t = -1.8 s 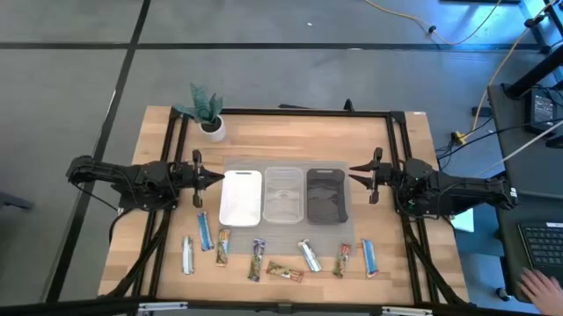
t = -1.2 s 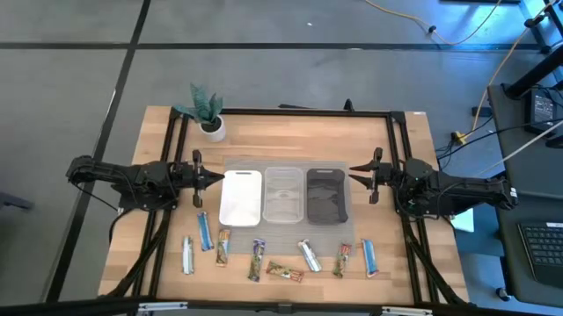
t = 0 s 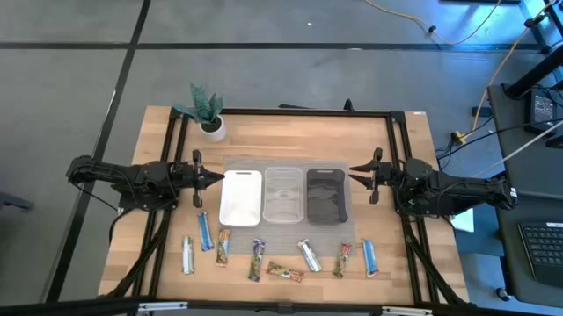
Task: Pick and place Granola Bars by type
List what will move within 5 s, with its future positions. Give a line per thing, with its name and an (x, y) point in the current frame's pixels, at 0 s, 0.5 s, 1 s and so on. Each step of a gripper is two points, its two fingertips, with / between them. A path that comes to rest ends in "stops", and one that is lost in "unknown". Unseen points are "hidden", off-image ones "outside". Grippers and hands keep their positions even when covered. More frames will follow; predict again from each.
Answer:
robot's left gripper: (225, 177)/(225, 177) (225, 177)/(225, 177) (225, 176)/(225, 176) (225, 175)/(225, 175) (224, 171)/(224, 171) (224, 176)/(224, 176) (224, 176)/(224, 177) (221, 169)/(221, 174) (216, 145)/(218, 150) (205, 157)/(208, 159) (206, 191)/(207, 192)
robot's right gripper: (348, 175)/(349, 169) (350, 170)/(350, 166) (352, 163)/(352, 161) (353, 165)/(352, 160) (357, 158)/(356, 151) (357, 156)/(356, 149) (357, 154)/(357, 148) (357, 154)/(357, 148) (358, 152)/(358, 147) (356, 158)/(355, 152) (355, 166)/(352, 159)

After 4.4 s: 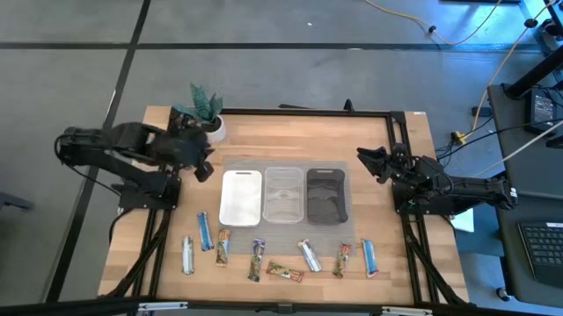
robot's left gripper: (211, 148)/(213, 151) (205, 184)/(207, 185) (208, 213)/(209, 213) (204, 222)/(204, 222) (198, 226)/(203, 227) (198, 225)/(208, 227) (200, 223)/(210, 227) (199, 230)/(209, 234) (201, 234)/(208, 237) (196, 230)/(202, 232) (214, 207)/(219, 208)
robot's right gripper: (357, 155)/(356, 149) (355, 165)/(353, 158) stops

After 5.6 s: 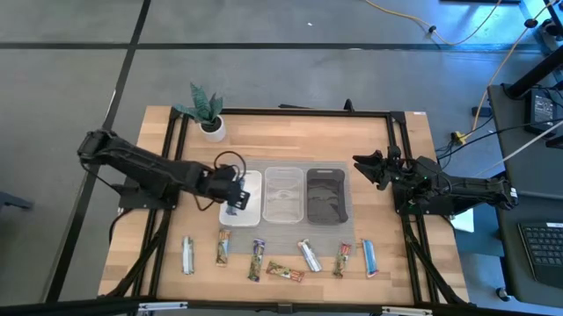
robot's left gripper: (235, 196)/(239, 198) (240, 196)/(245, 198) (238, 201)/(243, 204) (238, 200)/(244, 204) (239, 190)/(247, 194) (228, 160)/(235, 166) (221, 149)/(228, 157) (221, 149)/(227, 157) (221, 150)/(228, 158) (222, 152)/(228, 160) (222, 156)/(229, 164)
robot's right gripper: (353, 164)/(352, 157) (352, 166)/(351, 159) (351, 167)/(351, 160) (352, 166)/(351, 159) (357, 164)/(357, 155) (350, 177)/(357, 171) (365, 231)/(374, 227) (366, 259)/(376, 253) (363, 257)/(379, 249) (366, 252)/(379, 244) (361, 256)/(375, 250)

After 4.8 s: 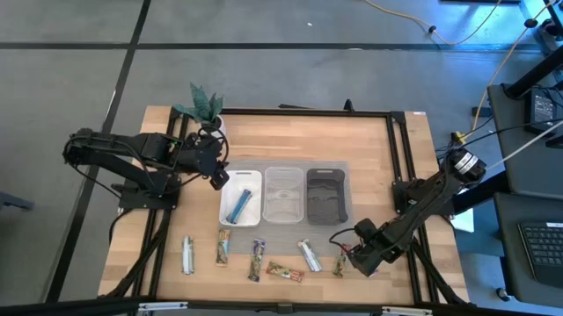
blue granola bar: (369, 258) (369, 258) (369, 259) (363, 261) (356, 248) (348, 211) (330, 195) (325, 198) stops
robot's right gripper: (362, 255)/(375, 248) (362, 256)/(375, 251) (366, 256)/(374, 253) (363, 264)/(368, 261) (345, 242)/(344, 237) (343, 197)/(343, 191) (323, 191)/(327, 188) (320, 196)/(325, 193) stops

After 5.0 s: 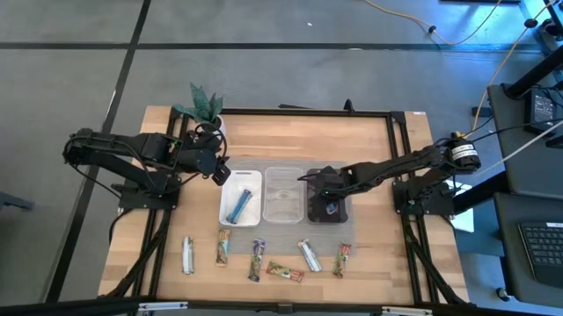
silver granola bar: (310, 255) (310, 255) (310, 255) (310, 255) (310, 255) (310, 256) (311, 257) (312, 258) (302, 238) (292, 218) (282, 197)
robot's right gripper: (319, 199)/(327, 195) (317, 194)/(326, 188) (308, 202)/(315, 191) (304, 250)/(315, 241) (305, 258)/(315, 249) (304, 261)/(314, 252) (308, 261)/(313, 256) (311, 262)/(315, 257) (285, 215)/(291, 209) (280, 198)/(285, 193) (280, 203)/(285, 198)

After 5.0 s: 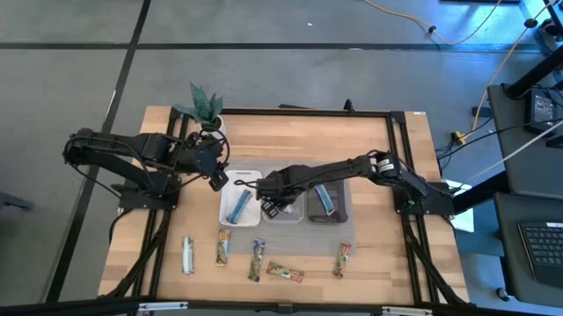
robot's left gripper: (223, 155)/(228, 164) (223, 155)/(228, 164) (223, 155)/(228, 164) (223, 155)/(228, 164) (223, 155)/(228, 164) (223, 156)/(228, 164) (220, 170)/(225, 178) (220, 172)/(226, 179) stops
robot's right gripper: (280, 203)/(285, 198) (279, 204)/(284, 200) (279, 204)/(284, 200) (279, 203)/(284, 199) (278, 206)/(287, 198) (302, 230)/(313, 219) (325, 265)/(341, 258) (336, 267)/(352, 265) (332, 266)/(347, 265) (333, 269)/(343, 267) (325, 265)/(332, 262)

